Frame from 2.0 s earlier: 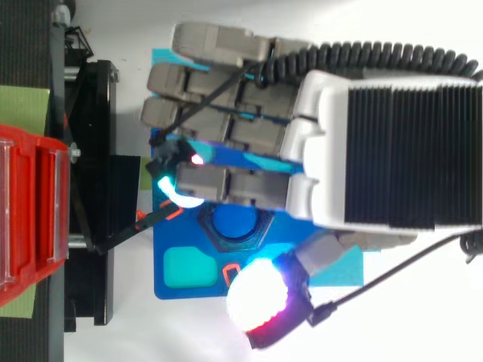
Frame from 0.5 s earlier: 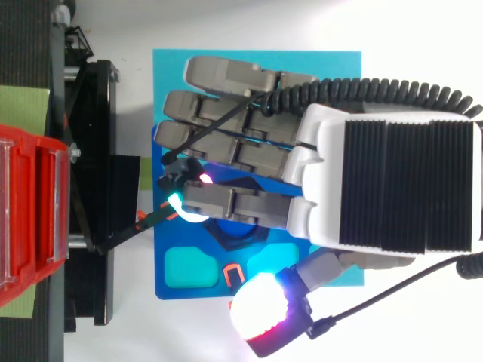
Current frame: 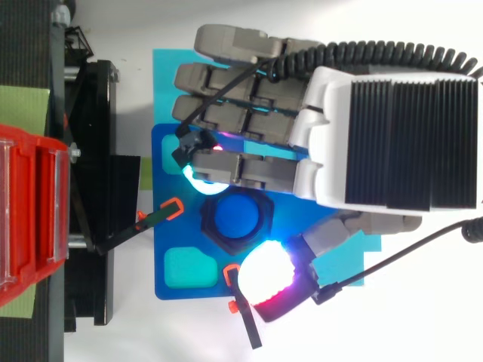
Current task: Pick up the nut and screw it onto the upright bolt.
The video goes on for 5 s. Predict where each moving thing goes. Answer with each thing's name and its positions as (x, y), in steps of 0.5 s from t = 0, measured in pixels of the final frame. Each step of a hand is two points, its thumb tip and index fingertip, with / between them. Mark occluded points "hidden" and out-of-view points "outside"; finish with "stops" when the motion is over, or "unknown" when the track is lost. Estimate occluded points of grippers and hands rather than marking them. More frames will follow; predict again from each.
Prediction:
five-fingered robot hand: (252, 287)/(198, 181) (261, 265)/(253, 176) (257, 297)/(213, 196) (252, 328)/(172, 216) (249, 352)/(143, 232) (247, 348)/(155, 232) (247, 339)/(168, 226) (249, 312)/(185, 204) (258, 277)/(226, 179) (260, 278)/(237, 178) (249, 307)/(198, 196)

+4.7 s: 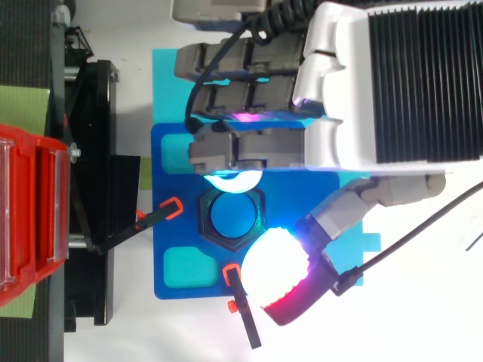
five-fingered robot hand: (258, 287)/(229, 181) (243, 321)/(177, 205) (232, 350)/(140, 228) (236, 347)/(156, 233) (240, 335)/(169, 228) (249, 307)/(189, 204) (265, 271)/(221, 170) (275, 247)/(233, 140) (250, 290)/(178, 172) (234, 332)/(152, 215) (237, 338)/(159, 225)

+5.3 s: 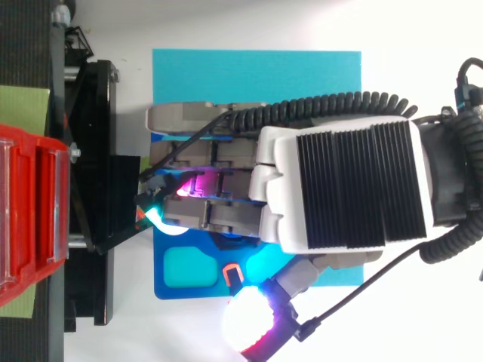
five-fingered robot hand: (237, 333)/(161, 222) (241, 314)/(178, 208) (245, 296)/(195, 194) (249, 277)/(212, 179) (253, 268)/(214, 161) (240, 276)/(169, 156) (238, 295)/(149, 176) (251, 313)/(158, 202) (260, 316)/(164, 206) (262, 307)/(166, 199) (266, 290)/(188, 189)

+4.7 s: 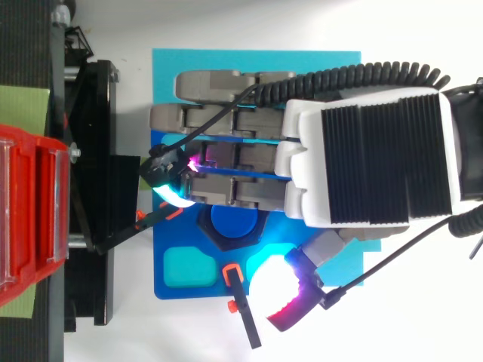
five-fingered robot hand: (263, 300)/(168, 195) (268, 283)/(202, 185) (272, 265)/(235, 176) (278, 258)/(241, 164) (276, 273)/(200, 160) (249, 317)/(158, 198) (238, 313)/(158, 197) (240, 306)/(169, 196) (249, 294)/(185, 191) (255, 274)/(217, 180) (260, 264)/(237, 174)

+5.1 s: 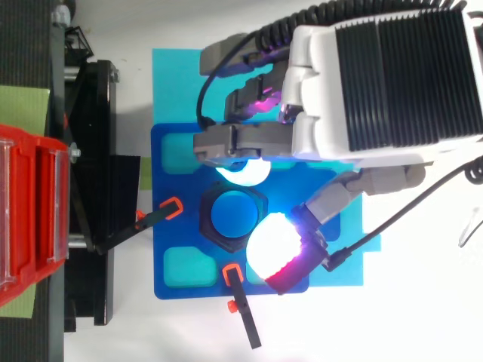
five-fingered robot hand: (261, 262)/(240, 173) (260, 283)/(202, 173) (257, 315)/(181, 205) (254, 346)/(159, 237) (254, 360)/(152, 254) (256, 360)/(156, 260) (257, 360)/(158, 258) (252, 354)/(162, 244) (249, 342)/(166, 231) (250, 328)/(171, 219) (251, 313)/(178, 208)

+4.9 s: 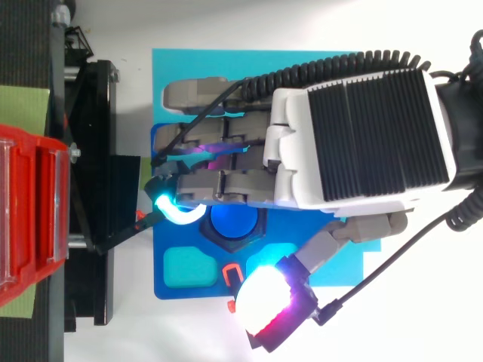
five-fingered robot hand: (250, 316)/(175, 210) (256, 300)/(187, 199) (262, 285)/(201, 187) (268, 275)/(214, 178) (280, 262)/(244, 174) (286, 265)/(247, 168) (260, 299)/(195, 195) (254, 306)/(182, 202) (255, 305)/(181, 203) (256, 304)/(180, 203) (260, 288)/(189, 191)

